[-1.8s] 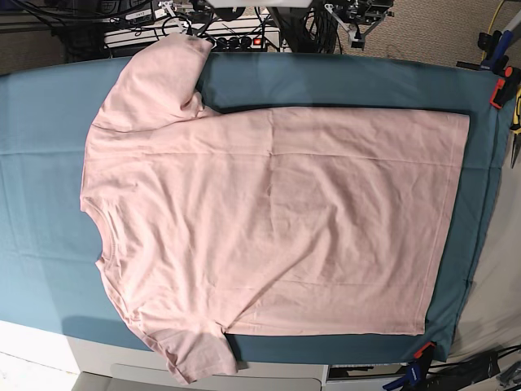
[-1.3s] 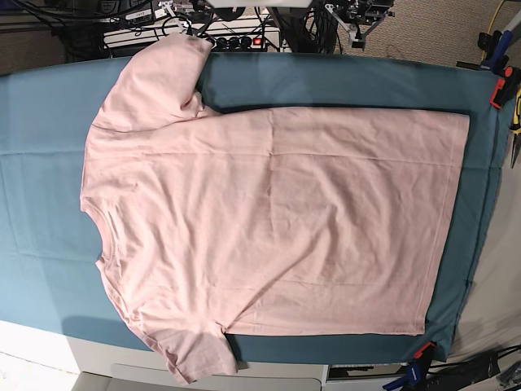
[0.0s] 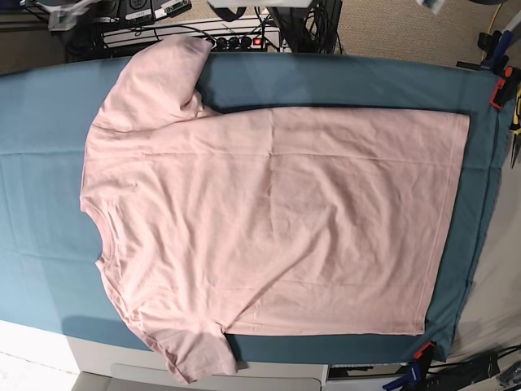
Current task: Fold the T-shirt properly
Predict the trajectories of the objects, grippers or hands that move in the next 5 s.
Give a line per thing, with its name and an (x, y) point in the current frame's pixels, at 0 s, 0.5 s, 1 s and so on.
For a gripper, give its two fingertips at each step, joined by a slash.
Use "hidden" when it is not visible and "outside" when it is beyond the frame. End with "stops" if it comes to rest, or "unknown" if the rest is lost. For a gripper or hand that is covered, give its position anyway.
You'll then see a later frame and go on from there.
robot's left gripper: outside (445, 76)/(441, 74) (476, 103)/(474, 103) (500, 140)/(497, 140) (489, 132)/(482, 131) (491, 138)/(480, 136) (493, 141)/(482, 138) (493, 140)/(482, 137) (495, 140)/(481, 136) (499, 139)/(485, 137) (509, 143)/(499, 147)
robot's right gripper: (64, 32)/(63, 32) (41, 82)/(40, 82) (60, 70)/(60, 70) (71, 73)/(71, 73) (80, 90)/(79, 89) (87, 77)/(84, 72) (113, 80)/(109, 76) (118, 95)/(114, 91) (123, 97)/(121, 93) (166, 95)/(163, 91) (157, 89)/(157, 89)

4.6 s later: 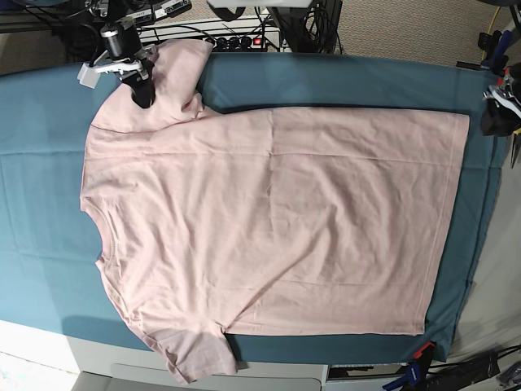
pink T-shirt: (257, 213) (257, 213) (257, 213) (257, 213) (256, 206) (252, 188) (249, 169) (248, 164) (246, 161) (243, 169) (239, 195)
robot's left gripper: (501, 138)/(487, 137) (511, 144)/(502, 149) (466, 143)/(458, 147) (466, 133)/(459, 136) (465, 132)/(464, 132) (462, 111)/(461, 111) (460, 77)/(459, 77) (456, 72)/(455, 72) (453, 71)/(452, 71) (454, 99)/(453, 99) (463, 138)/(462, 138)
robot's right gripper: (163, 92)/(161, 91) (157, 90)/(157, 89) (158, 89)/(157, 89) (157, 89)/(157, 89) (160, 77)/(160, 77) (127, 54)/(126, 54) (124, 49)/(123, 49) (126, 28)/(126, 28) (122, 26)/(121, 26) (123, 64)/(123, 64) (99, 127)/(99, 127)

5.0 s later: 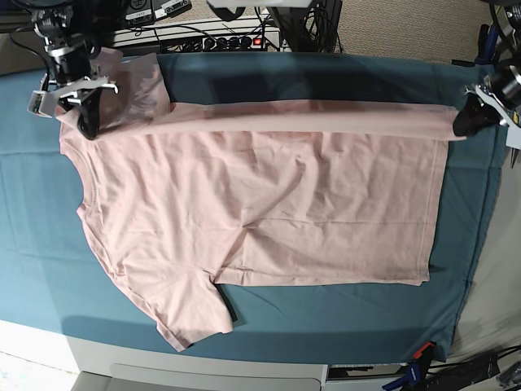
pink T-shirt: (239, 195) (239, 199) (241, 201) stops
robot's left gripper: (463, 138)/(462, 138) (435, 148)/(433, 148) (441, 151)/(439, 151) (446, 164)/(444, 163) (455, 169)/(439, 166) (482, 174)/(461, 168) (482, 173)/(460, 166) (485, 174)/(463, 168) stops
robot's right gripper: (99, 127)/(99, 127) (114, 149)/(114, 149) (113, 167)/(113, 167) (136, 173)/(135, 173) (137, 175)/(123, 174) (104, 167)/(89, 165) (114, 93)/(102, 87) (120, 101)/(111, 93) (129, 99)/(128, 99) (150, 162)/(149, 161) (147, 212)/(145, 211)

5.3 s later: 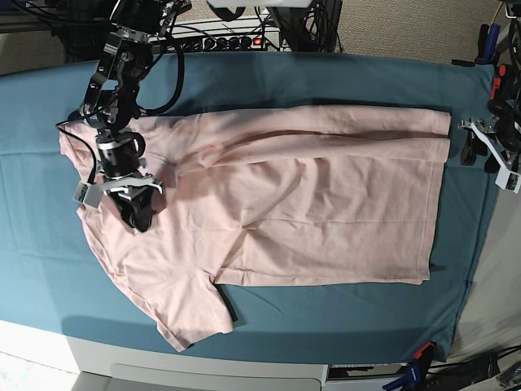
robot's left gripper: (487, 174)/(465, 167) (487, 173)/(465, 166) (485, 173)/(464, 166) (485, 173)/(464, 166) (485, 173)/(464, 166) (485, 171)/(463, 165) (485, 171)/(463, 164) (483, 172)/(462, 165) (466, 170)/(445, 163) stops
robot's right gripper: (154, 223)/(146, 221) (135, 222)/(122, 216) (119, 185)/(119, 185) (118, 175)/(118, 175) (156, 185)/(156, 185) (202, 223)/(202, 223) (142, 240)/(129, 238) (13, 125)/(3, 112) (51, 122)/(48, 111) (82, 146)/(76, 137) (88, 138)/(84, 131)

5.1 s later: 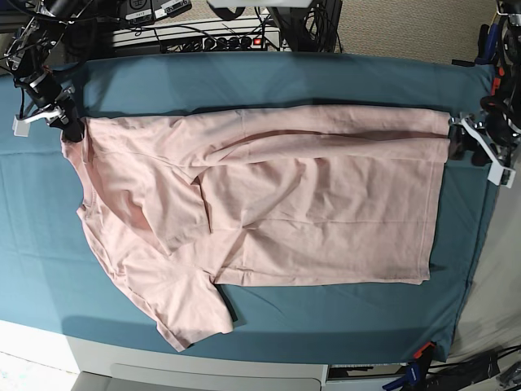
pink T-shirt: (243, 204) (243, 204) (243, 204) (243, 204) (243, 204) (243, 204) (244, 203) (246, 191) (247, 172) (246, 165) (246, 165)
robot's left gripper: (475, 167)/(454, 161) (473, 145)/(452, 142) (469, 129)/(452, 129) (452, 129)/(436, 128) (445, 129)/(429, 126) (445, 133)/(434, 131) (441, 132)/(440, 132) (461, 117)/(460, 117) (463, 100)/(462, 99) (471, 99)/(454, 96) outside/(506, 143)
robot's right gripper: (88, 133)/(87, 132) (87, 133)/(87, 132) (87, 133)/(87, 132) (87, 133)/(86, 132) (86, 134)/(86, 133) (85, 135)/(85, 134) (83, 133)/(82, 132) (83, 115)/(82, 115) (81, 88)/(80, 87) (83, 87)/(73, 83) (8, 129)/outside

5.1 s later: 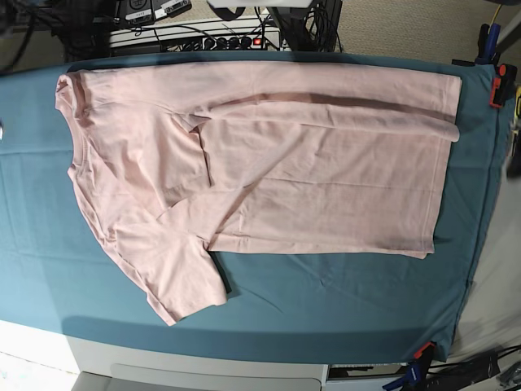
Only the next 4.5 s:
robot's left gripper: outside/(512, 177) (487, 272)/(470, 268) (478, 258)/(468, 267) (450, 236)/(442, 246) (421, 247)/(415, 253) (421, 250)/(420, 251) (424, 252)/(423, 252) (424, 252)/(423, 252) (424, 252)/(423, 253) (425, 257)/(425, 257)
robot's right gripper: outside (83, 240)/(65, 236) (118, 265)/(104, 257) (117, 266)/(104, 258) (117, 266)/(104, 258) (102, 272)/(87, 266) (104, 260)/(89, 250) (126, 256)/(114, 245) (128, 251)/(126, 250) (114, 250)/(112, 249)

